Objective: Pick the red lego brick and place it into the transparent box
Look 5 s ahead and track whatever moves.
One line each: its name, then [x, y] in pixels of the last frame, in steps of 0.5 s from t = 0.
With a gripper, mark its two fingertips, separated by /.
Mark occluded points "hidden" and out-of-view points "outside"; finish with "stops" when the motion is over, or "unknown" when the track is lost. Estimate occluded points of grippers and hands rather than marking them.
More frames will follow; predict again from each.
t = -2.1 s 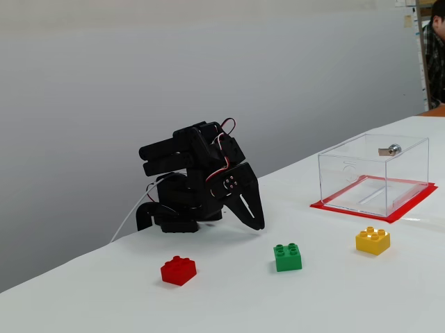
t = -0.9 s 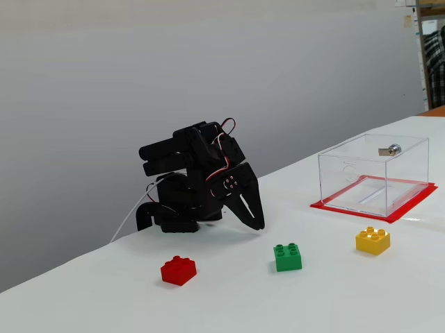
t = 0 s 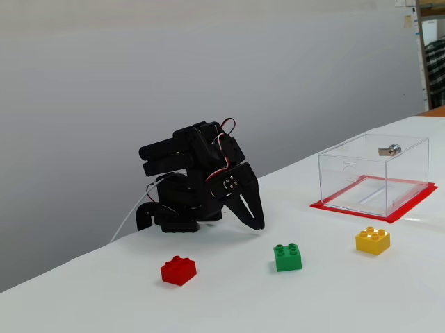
gripper: [254, 235]/[254, 235] [254, 235]/[254, 235] [254, 233]/[254, 233] [257, 200]/[257, 200] [239, 201]/[239, 201] [201, 207]/[201, 207] [171, 229]/[171, 229] [168, 247]/[168, 247] [173, 256]/[173, 256] [174, 261]/[161, 260] [171, 264]/[146, 264]

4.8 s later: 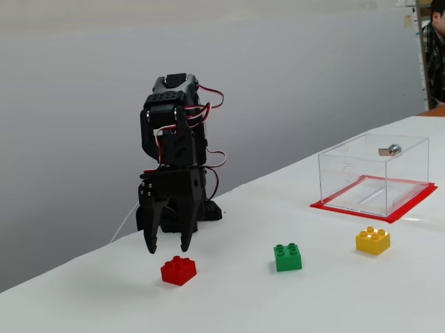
red lego brick: [179, 271] [179, 271] [179, 271] [179, 271] [179, 271] [180, 271] [180, 271] [182, 254] [184, 226] [228, 164] [266, 122]
gripper: [171, 264]/[146, 264] [179, 268]/[153, 268] [182, 269]/[156, 269] [183, 276]/[158, 275] [182, 283]/[156, 282] [184, 285]/[159, 284] [184, 285]/[166, 284] [181, 281]/[162, 281] [184, 246]/[164, 249] [223, 186]/[200, 193] [275, 133]/[255, 143]

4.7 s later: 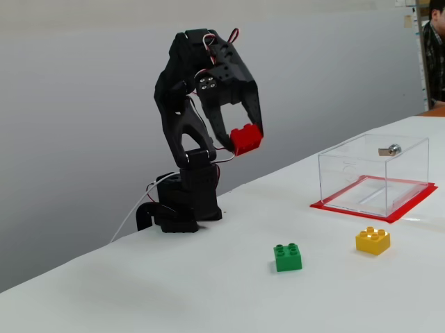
red lego brick: [246, 139] [280, 110] [307, 92] [329, 93] [350, 97] [360, 109] [368, 124] [374, 144] [380, 168] [385, 187] [385, 187]
gripper: [245, 164]/[222, 172] [291, 119]/[273, 128] [316, 103]/[306, 111] [334, 103]/[332, 111] [344, 113]/[347, 118] [351, 120]/[358, 123] [353, 138]/[360, 142] [361, 139]/[368, 142] [360, 140]/[374, 146] [360, 140]/[371, 145] [364, 124]/[364, 124]

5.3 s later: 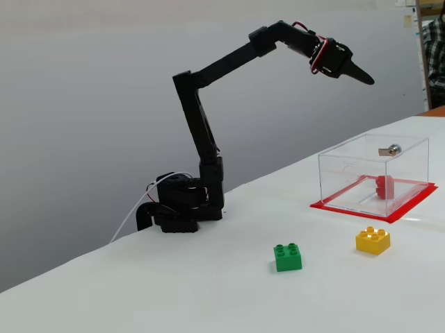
gripper: [367, 98]/[367, 98] [335, 55]/[335, 55] [277, 55]/[277, 55] [257, 119]/[257, 119] [260, 182]/[260, 182] [270, 223]/[270, 223] [264, 235]/[264, 235] [252, 235]/[252, 235] stops

